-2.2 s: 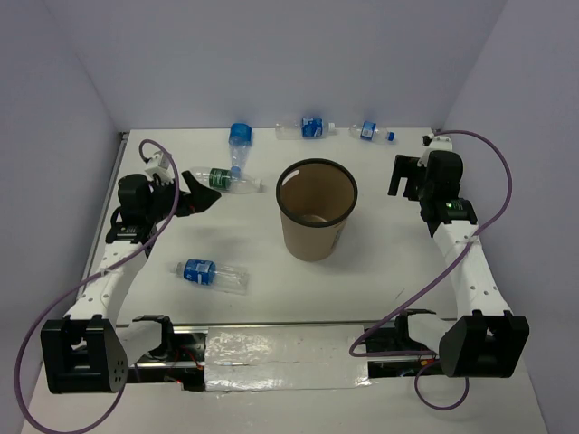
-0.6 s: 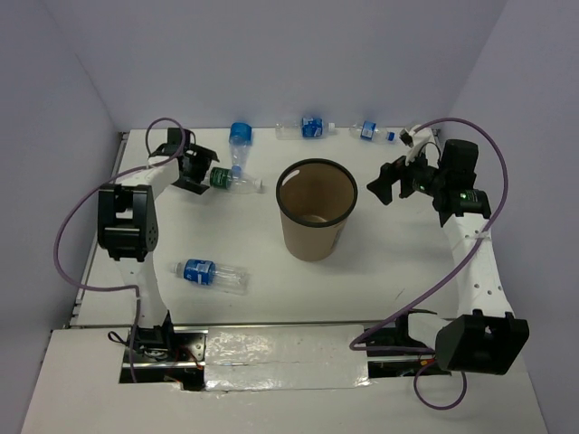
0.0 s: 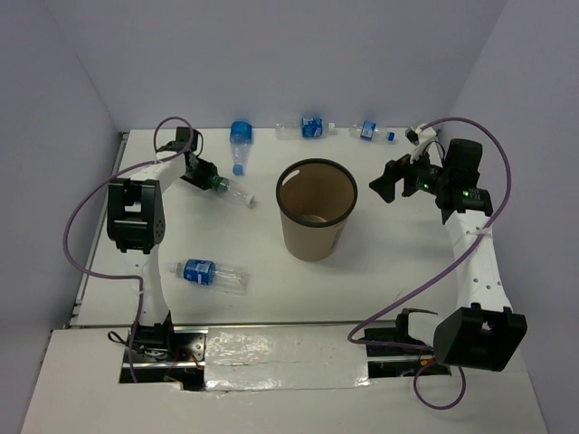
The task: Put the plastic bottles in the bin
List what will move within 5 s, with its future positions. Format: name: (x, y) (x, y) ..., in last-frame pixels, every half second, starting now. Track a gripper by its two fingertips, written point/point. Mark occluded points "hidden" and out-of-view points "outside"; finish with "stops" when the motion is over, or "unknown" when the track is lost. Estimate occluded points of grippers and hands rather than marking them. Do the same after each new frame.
clear bottle with green label: (222, 185) (209, 139) (261, 144) (306, 179) (308, 199) (310, 216) (319, 215) (326, 210) (325, 211) stops
robot's left gripper: (211, 186)/(215, 177) (199, 130)/(208, 120) (279, 124)/(292, 124) (297, 142)/(324, 152) (279, 131)/(307, 142) (218, 166)/(247, 166) (220, 181)/(247, 174) (222, 189)/(248, 179) (223, 190)/(248, 181) (219, 199)/(243, 188) (221, 203)/(245, 191)
robot's right gripper: (370, 183)/(393, 168) (372, 179)/(393, 166) (372, 173)/(394, 162) (371, 171)/(395, 162) (366, 158)/(391, 150) (359, 150)/(380, 134) (361, 144)/(377, 124) (367, 137)/(375, 127) (361, 145)/(379, 127) (356, 140)/(369, 118) (359, 132)/(367, 115)

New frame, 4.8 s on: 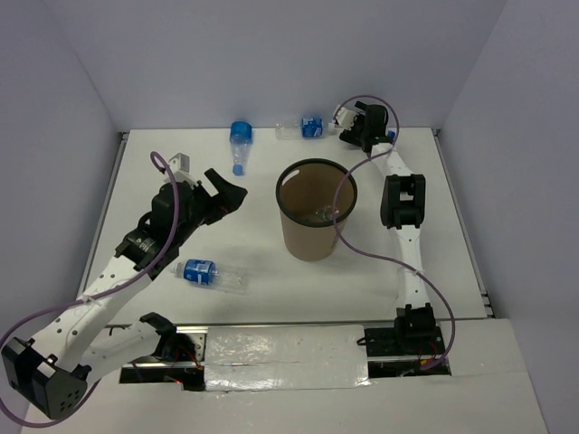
small bottle with blue cap: (374, 133) hidden (384, 147) (364, 128) (323, 149) (299, 194) (304, 210) stops
blue-label bottle with white cap: (211, 275) (211, 275) (211, 275) (211, 275) (211, 275) (211, 275) (212, 273) (212, 234) (238, 157) (291, 160) (313, 183)
robot's left gripper: (221, 202)/(245, 190) (221, 203)/(245, 190) (217, 208)/(240, 196) (210, 225)/(230, 208) (196, 255)/(213, 230) (193, 273)/(208, 244) (196, 280)/(209, 253) (198, 272)/(211, 252) (228, 145)/(249, 138) (300, 142)/(323, 153) (303, 154)/(329, 171)
robot's right gripper: (357, 134)/(368, 112) (361, 135)/(370, 119) (362, 140)/(377, 127) (355, 103)/(372, 90) (293, 144)/(303, 125) (279, 164)/(295, 144) (304, 151)/(323, 128) (328, 146)/(349, 124) (343, 145)/(352, 135) (360, 141)/(362, 139) (364, 144)/(368, 140)

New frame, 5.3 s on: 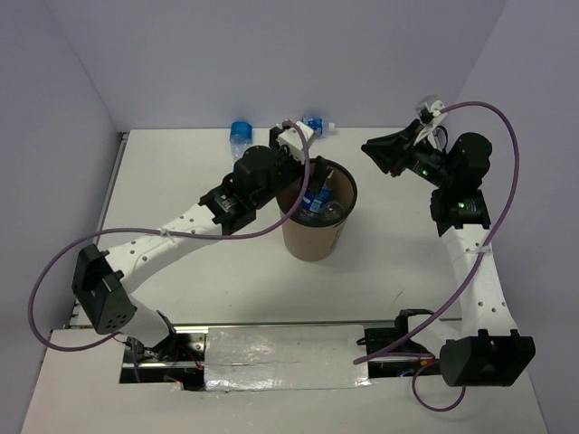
blue-label bottle with white cap: (304, 128) (304, 128) (304, 128) (304, 128) (304, 128) (303, 129) (296, 130) (286, 124) (280, 107) (264, 95) (270, 125)
bottle with light blue label and cap: (240, 146) (240, 146) (240, 146) (240, 146) (239, 146) (233, 146) (222, 146) (219, 146) (224, 146) (221, 147) hidden
robot's left gripper: (303, 148)/(331, 168) (242, 103)/(267, 95) (270, 142)/(279, 121) (282, 140)/(286, 118) (284, 145)/(286, 124) (277, 138)/(277, 121) (272, 135)/(273, 124) (255, 126)/(258, 115) (249, 95)/(255, 87) (227, 69)/(236, 63) (235, 97)/(249, 102)
robot's right gripper: (363, 145)/(368, 140) (355, 152)/(372, 138) (359, 142)/(382, 129) (363, 143)/(387, 132) (364, 142)/(387, 133) (367, 148)/(389, 140) (369, 151)/(391, 142) (369, 157)/(391, 147) (368, 163)/(390, 150) (368, 166)/(390, 152) (369, 168)/(392, 153)

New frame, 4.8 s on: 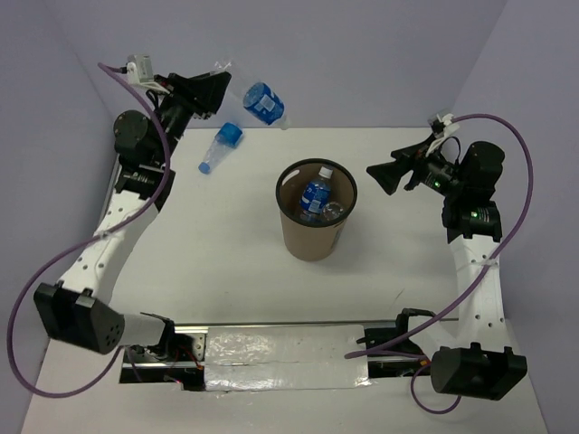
blue-label bottle with white cap: (255, 96) (284, 152) (295, 175) (299, 184) (305, 194) (308, 204) stops
bottle with light blue label and cap: (221, 147) hidden (221, 147) (221, 147) (221, 147) (221, 148) (224, 149) (222, 150) (221, 111) (245, 116) (271, 138)
robot's left gripper: (217, 74)/(229, 73) (262, 127)/(279, 135) (291, 161)/(309, 175) (284, 121)/(314, 143) (219, 128)/(245, 127) (208, 139)/(233, 136) (210, 149)/(228, 145) (217, 152)/(219, 152) (217, 118)/(219, 118) (250, 127)/(252, 127) (267, 147)/(268, 148)
robot's right gripper: (368, 167)/(391, 152) (370, 169)/(394, 154) (370, 175)/(394, 160) (370, 175)/(395, 160) (368, 180)/(391, 164) (366, 189)/(387, 172) (364, 187)/(385, 172) (364, 185)/(383, 170) (357, 154)/(372, 142) (283, 131)/(300, 118) (272, 126)/(293, 118)

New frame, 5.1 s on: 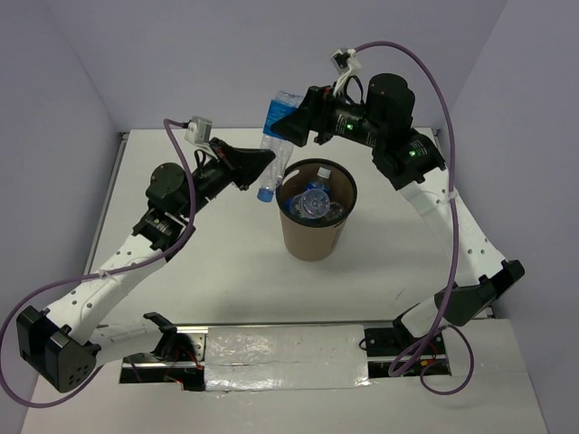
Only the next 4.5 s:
bottle with light blue label and cap: (279, 144) (295, 134) (325, 128) (338, 156) (336, 185) (341, 194) (346, 198) stops
robot's left gripper: (271, 151)/(272, 152) (273, 151)/(284, 157) (242, 146)/(264, 153) (225, 159)/(248, 162) (224, 162)/(246, 164) (222, 161)/(244, 164) (221, 162)/(244, 164) (217, 169)/(240, 170) (216, 179)/(239, 180) (215, 180)/(238, 181)
robot's right gripper: (271, 126)/(291, 119) (283, 122)/(284, 121) (333, 93)/(333, 92) (341, 141)/(343, 140) (328, 186)/(337, 174) (327, 172)/(351, 146) (375, 143)/(409, 135) (401, 176)/(434, 180) (406, 184)/(440, 189) (407, 191)/(442, 197)

